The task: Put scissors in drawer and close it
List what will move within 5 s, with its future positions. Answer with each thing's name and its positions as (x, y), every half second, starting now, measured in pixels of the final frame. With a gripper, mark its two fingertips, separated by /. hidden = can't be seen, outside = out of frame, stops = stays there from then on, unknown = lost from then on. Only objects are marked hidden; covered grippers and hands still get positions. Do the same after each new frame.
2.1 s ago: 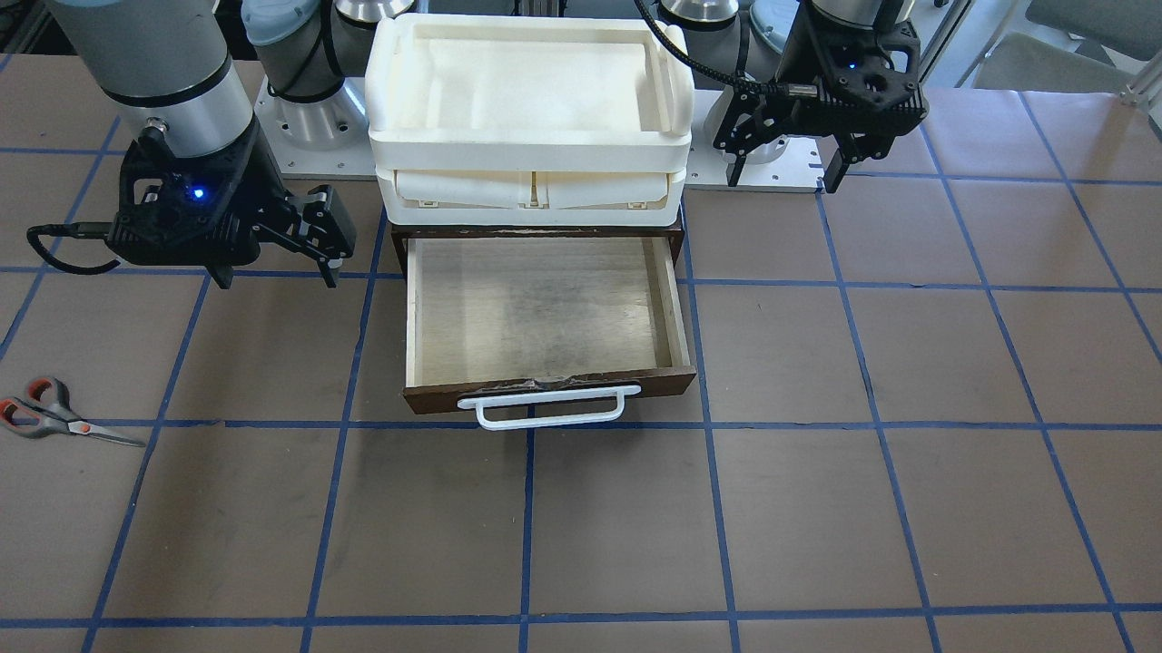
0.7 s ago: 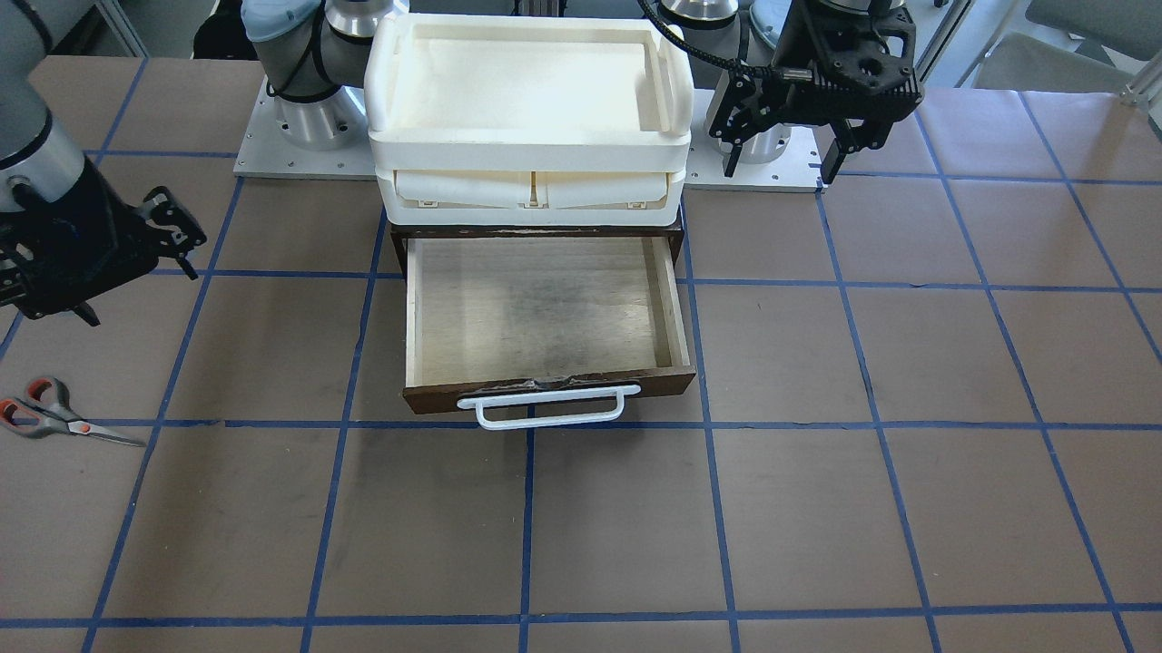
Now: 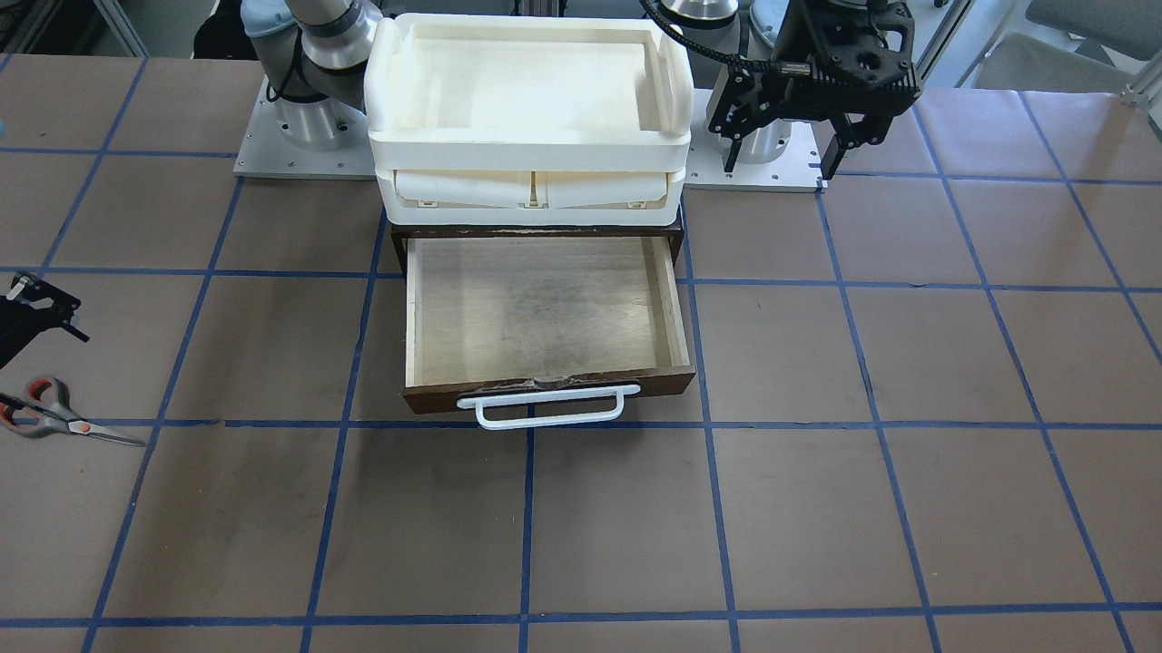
scissors with orange-grey handles: (56, 417) (56, 417) (56, 417) (56, 417) (58, 419) (59, 421) (61, 423) (82, 417) (107, 410) (134, 402) (305, 350)
robot's right gripper: (100, 313)/(48, 374) (90, 352)/(52, 414) (101, 360)/(70, 420) (103, 361)/(78, 420) (106, 358)/(82, 415) (104, 370)/(88, 406) (104, 376)/(93, 399) (88, 371)/(75, 392) (82, 384)/(64, 406) (166, 364)/(148, 388) (325, 317)/(311, 341)

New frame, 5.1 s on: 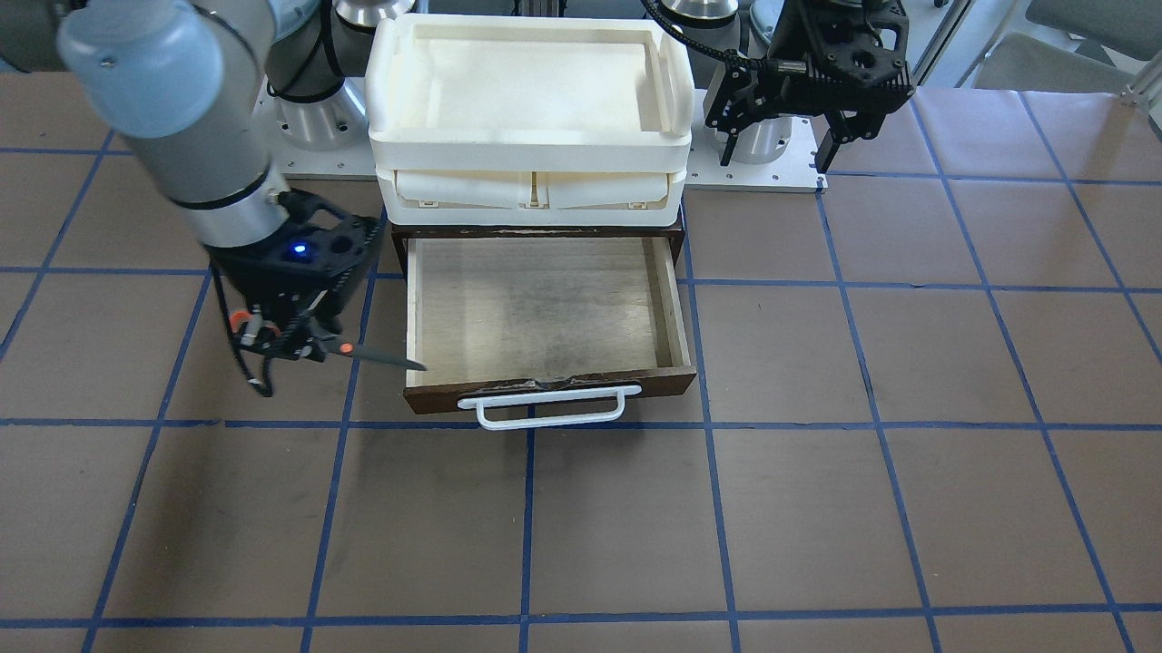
scissors with orange-grey handles: (323, 345) (441, 319) (498, 311) (514, 315) (528, 319) stops
robot's right gripper: (346, 312)/(333, 336) (487, 275)/(478, 298) (528, 279)/(525, 301) (544, 281)/(544, 303) (545, 284)/(546, 305) (545, 282)/(546, 303) (545, 281)/(546, 302) (553, 265)/(554, 298) (555, 261)/(555, 316) (419, 270)/(393, 340) (307, 262)/(236, 323)

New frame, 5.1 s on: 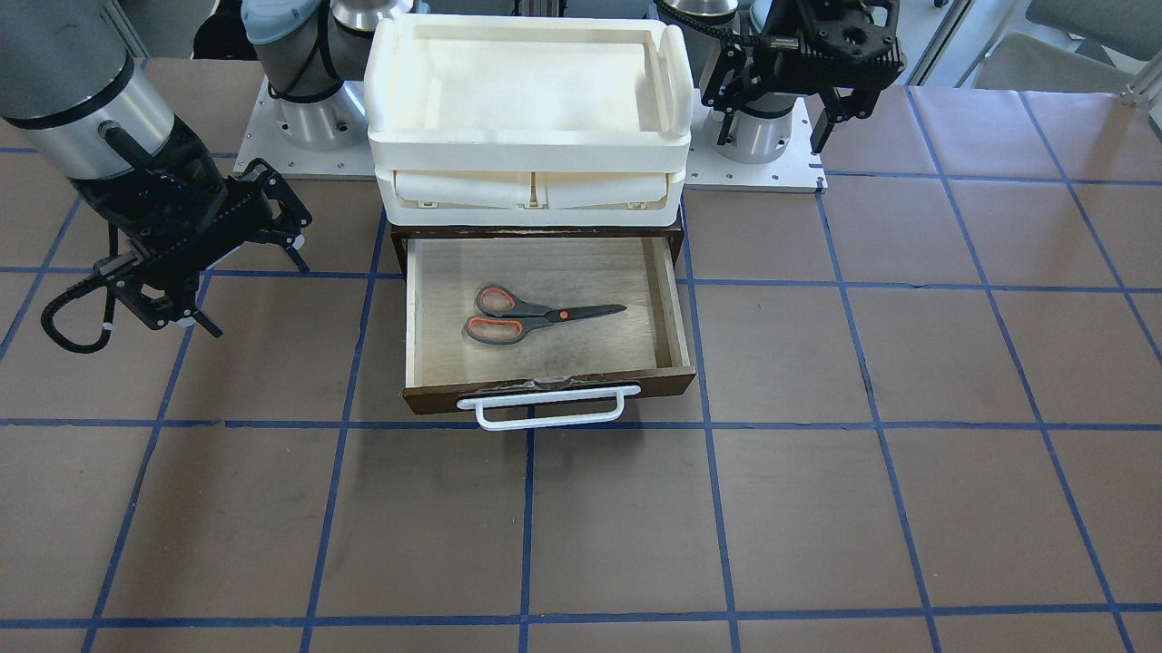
robot's left gripper: (817, 136)/(728, 130) (813, 141)/(725, 134) (804, 157)/(719, 151) (813, 222)/(725, 215) (789, 277)/(708, 272) (758, 339)/(680, 336) (710, 392)/(630, 395) (647, 440)/(570, 451) (609, 449)/(536, 455) (594, 442)/(524, 445) (590, 436)/(524, 441)
robot's right gripper: (309, 261)/(235, 320) (341, 257)/(245, 284) (328, 262)/(227, 266) (302, 273)/(201, 271) (297, 274)/(195, 271) stops

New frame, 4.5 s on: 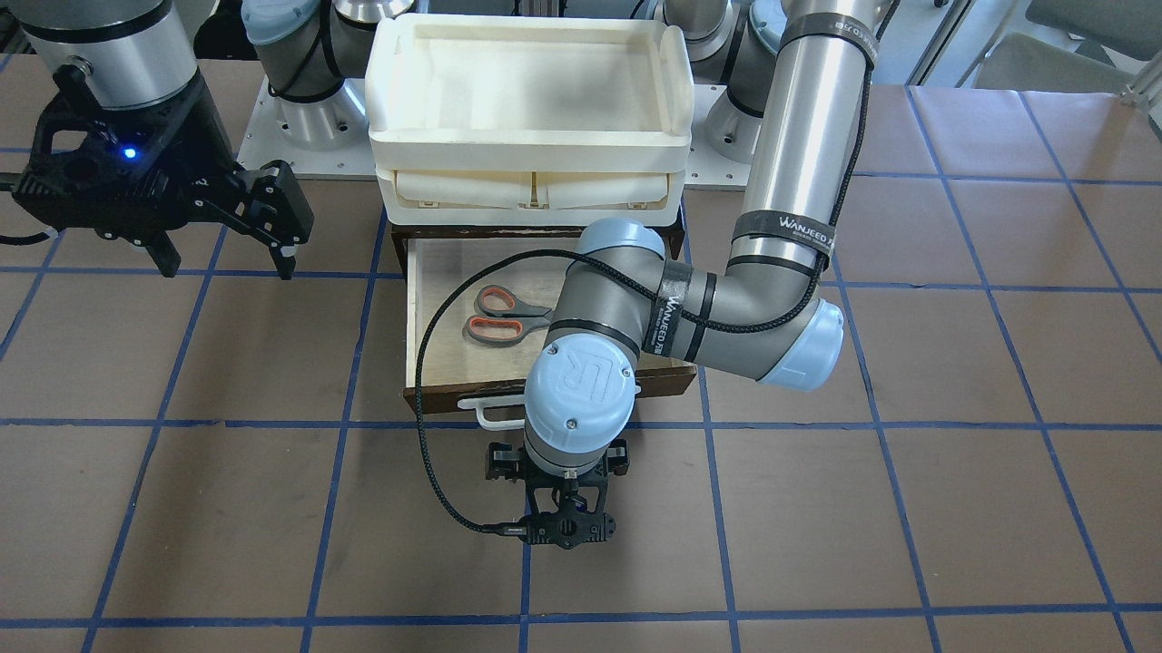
wooden drawer with white handle: (545, 325) (544, 323) (543, 320) (543, 312) (542, 294) (540, 268) (538, 242) (537, 236) stops
robot's left gripper: (594, 442)/(524, 445) (590, 436)/(524, 441) (589, 421)/(522, 427) (590, 396)/(522, 406) (577, 377)/(507, 388) (575, 328)/(505, 339) (589, 276)/(522, 285) (590, 260)/(522, 268) (574, 320)/(504, 330) (602, 322)/(522, 330) (625, 311)/(533, 306)
robot's right gripper: (293, 270)/(190, 268) (293, 270)/(191, 267) (294, 269)/(191, 266) (293, 269)/(191, 266) (293, 269)/(190, 266) (293, 268)/(190, 266) (292, 268)/(190, 265) (292, 267)/(190, 265) (294, 266)/(192, 264) (321, 264)/(223, 265) (337, 193)/(244, 195)

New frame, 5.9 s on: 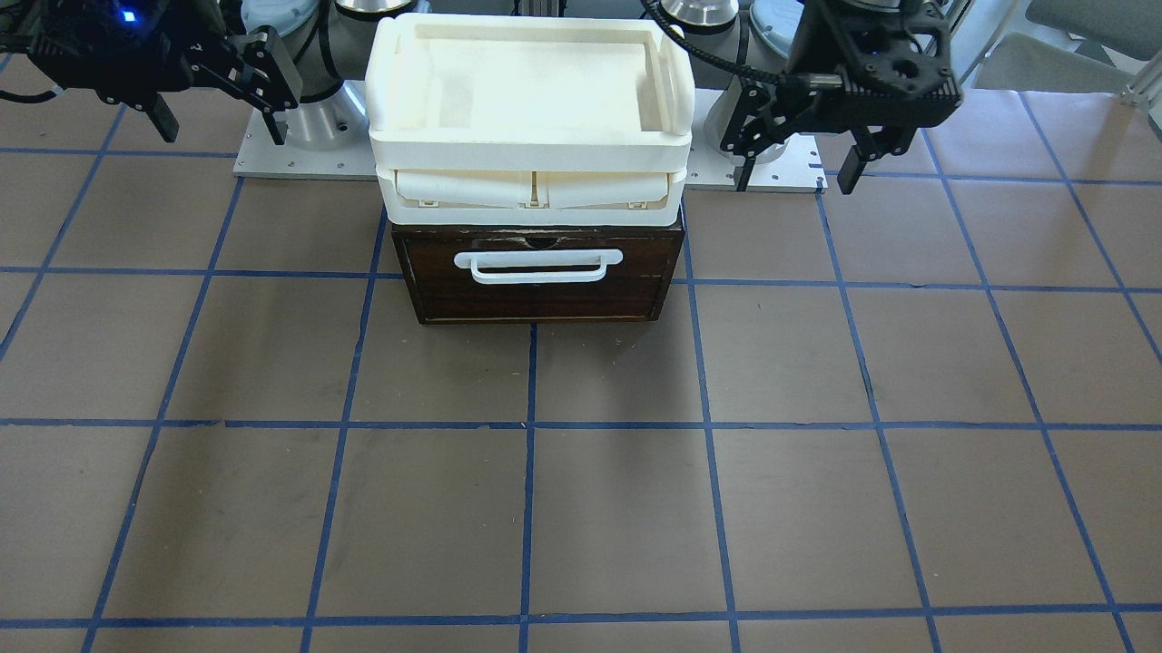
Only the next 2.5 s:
robot's left gripper: (844, 185)/(747, 184) (860, 197)/(768, 206) (815, 218)/(720, 228) (796, 215)/(701, 216) (783, 194)/(690, 191) (797, 188)/(702, 186)
robot's right gripper: (277, 129)/(177, 127) (279, 159)/(178, 159) (282, 163)/(181, 165) (290, 177)/(190, 182) (278, 226)/(174, 230) (279, 241)/(176, 245)

